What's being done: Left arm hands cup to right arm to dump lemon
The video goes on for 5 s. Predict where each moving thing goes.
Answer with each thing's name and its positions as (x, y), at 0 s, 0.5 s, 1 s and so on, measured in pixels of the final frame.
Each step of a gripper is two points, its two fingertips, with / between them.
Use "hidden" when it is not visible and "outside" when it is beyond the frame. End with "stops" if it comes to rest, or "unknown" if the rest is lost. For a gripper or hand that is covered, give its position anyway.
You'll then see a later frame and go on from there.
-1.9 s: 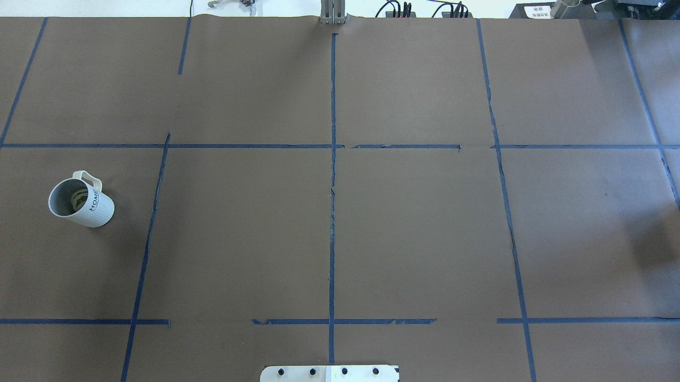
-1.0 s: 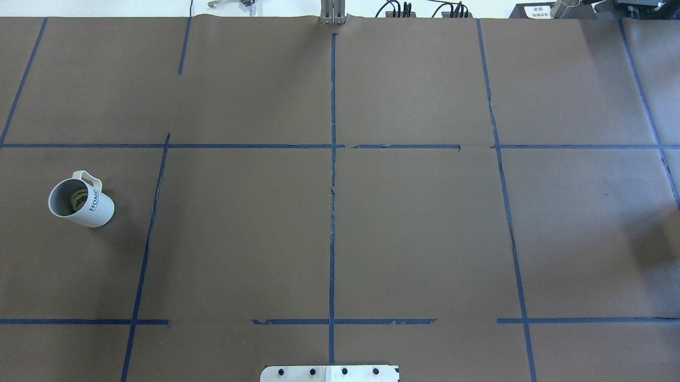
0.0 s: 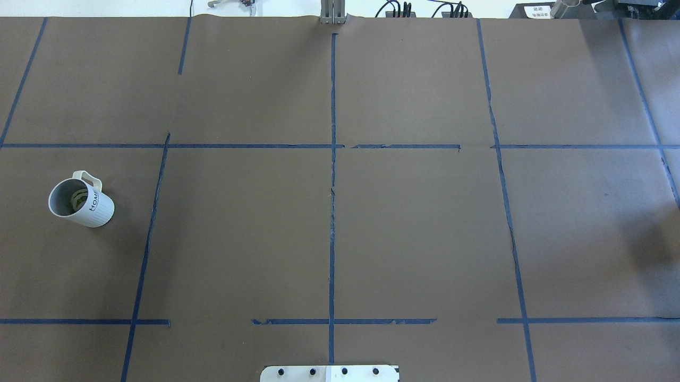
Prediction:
white mug: (82, 201) (82, 201) (82, 201) (82, 201) (82, 201) (82, 201) (82, 201) (84, 198) (117, 173) (183, 137) (233, 127)
lemon slices: (80, 199) (80, 199) (80, 199) (80, 199) (80, 199) (80, 199) (80, 199) (82, 197) (112, 172) (178, 136) (228, 125)
robot's left gripper: outside outside outside outside outside/(42, 188) (32, 202)/(75, 197) (35, 205)/(74, 200) (57, 204)/(67, 202) (92, 179)/(94, 179) (156, 144)/(158, 143) (211, 135)/(213, 135)
robot's right gripper: outside outside outside outside outside outside outside outside (631, 161)/(667, 155) (551, 145)/(586, 142) (476, 152)/(511, 143)

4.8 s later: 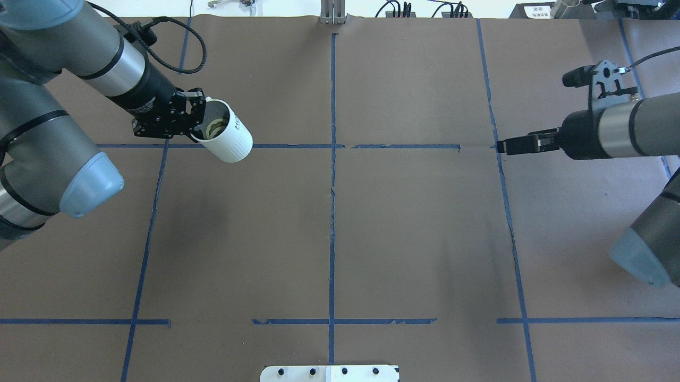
white mug: (221, 129) (259, 121) (289, 135) (317, 151) (342, 167) (347, 181) (352, 189) (355, 192) (358, 195) (360, 198) (392, 197)
lemon slices: (217, 127) (254, 120) (284, 134) (313, 151) (340, 168) (344, 183) (351, 193) (355, 198) (358, 200) (360, 203) (392, 203)
robot's left gripper: (198, 138)/(200, 137) (237, 131)/(239, 130) (274, 134)/(276, 133) (297, 154)/(299, 152) (322, 180)/(324, 178) (326, 193)/(328, 192) (332, 204)/(334, 202) (335, 208)/(337, 206) (336, 209)/(340, 206) (321, 218)/(351, 192) (293, 188)/(335, 151)
robot's right gripper: (500, 147)/(534, 140) (428, 171)/(466, 158) (357, 207)/(398, 190) (335, 205)/(379, 189) (327, 201)/(373, 186) (328, 204)/(373, 188) (328, 205)/(373, 189) (329, 204)/(373, 189) (332, 205)/(371, 191) (332, 210)/(371, 196) (357, 207)/(395, 194)

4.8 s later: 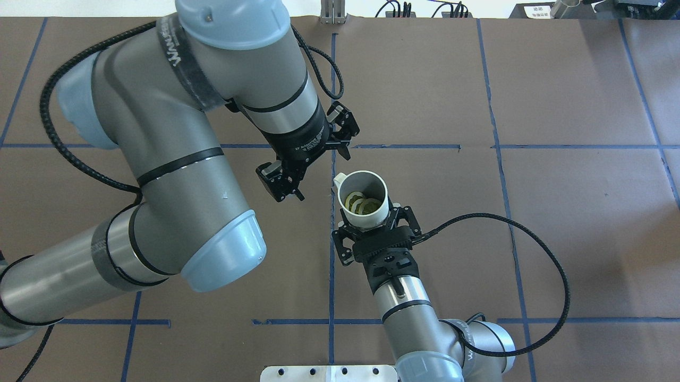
white mug: (362, 199) (458, 192) (554, 185) (648, 185) (677, 176) hidden hidden hidden hidden hidden hidden
lemon slices: (362, 205) (457, 198) (546, 191) hidden hidden hidden hidden hidden hidden hidden hidden
robot's left gripper: (303, 197)/(344, 160) (279, 185)/(320, 148) (266, 184)/(306, 150) (261, 186)/(301, 152) (260, 186)/(301, 153) (260, 184)/(300, 152) (259, 183)/(299, 151) (258, 183)/(299, 150) (259, 183)/(300, 150) (255, 182)/(296, 149) (254, 181)/(294, 149)
robot's right gripper: (344, 210)/(382, 196) (404, 201)/(443, 190) (521, 192)/(559, 183) (621, 193)/(656, 186) outside outside outside outside outside outside outside

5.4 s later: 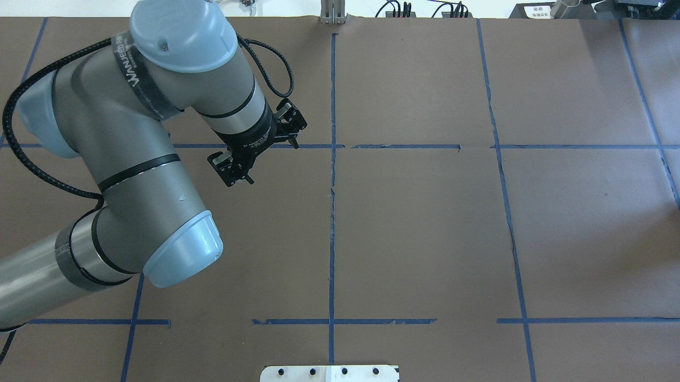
white mug: hidden hidden hidden (673, 127) (610, 104) (481, 133) (374, 176) (345, 190) stops
robot's left gripper: (252, 179)/(292, 147) (251, 178)/(292, 146) (252, 177)/(293, 145) (253, 177)/(294, 145) (255, 177)/(297, 144) (258, 175)/(300, 143) (266, 175)/(309, 141) (288, 178)/(330, 147) (291, 183)/(329, 155) (298, 196)/(335, 169) (303, 203)/(336, 180)
robot's right gripper: outside outside outside (679, 107)/(660, 138) (586, 92)/(592, 117) (437, 138)/(466, 146) (351, 189)/(388, 184) (325, 198)/(363, 191) (325, 194)/(364, 188) stops

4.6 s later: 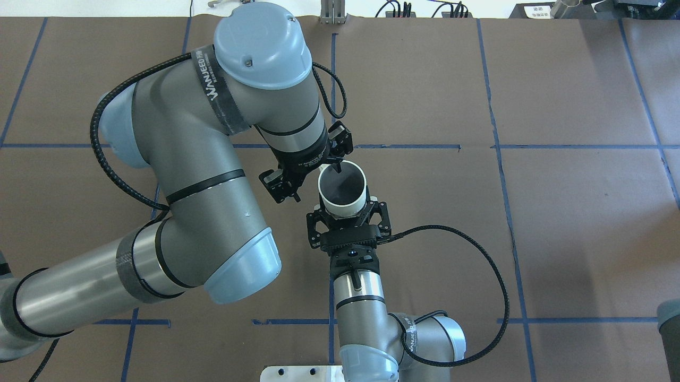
white mug: (343, 190) (343, 190) (342, 191) (342, 191) (343, 191) (328, 189) (275, 181) (207, 185) (131, 196) (64, 206) (52, 212)
robot's left gripper: (298, 197)/(336, 171) (304, 204)/(337, 182) (312, 205)/(332, 192) (321, 199)/(323, 198) (322, 199)/(323, 198) (321, 200)/(323, 199) (267, 192)/(268, 191) (166, 187)/(168, 187) (77, 194)/(78, 194) (36, 206)/(37, 206) (24, 211)/(26, 211)
robot's right gripper: (324, 193)/(363, 187) (322, 193)/(361, 187) (321, 192)/(361, 187) (321, 193)/(362, 187) (321, 202)/(365, 195) (326, 215)/(368, 207) (322, 197)/(364, 191) (346, 159)/(388, 153) (391, 140)/(432, 134) (436, 111)/(482, 107) (448, 109)/(494, 107)

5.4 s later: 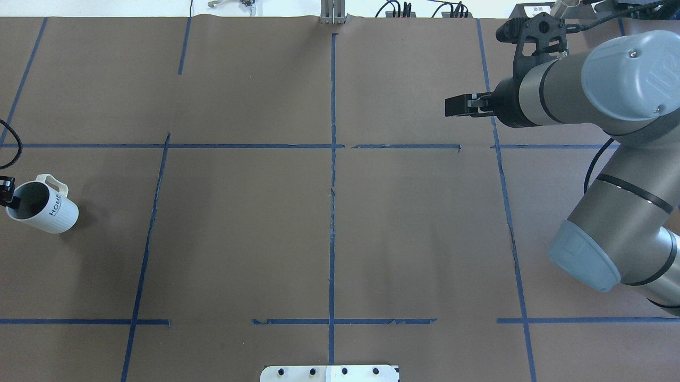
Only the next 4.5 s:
robot's left gripper: (14, 204)/(16, 204) (7, 192)/(18, 191) outside/(11, 166) outside outside outside outside outside outside outside
robot's right gripper: (450, 111)/(497, 109) (452, 110)/(498, 108) (478, 102)/(527, 102) (594, 96)/(647, 94) outside outside outside outside outside outside

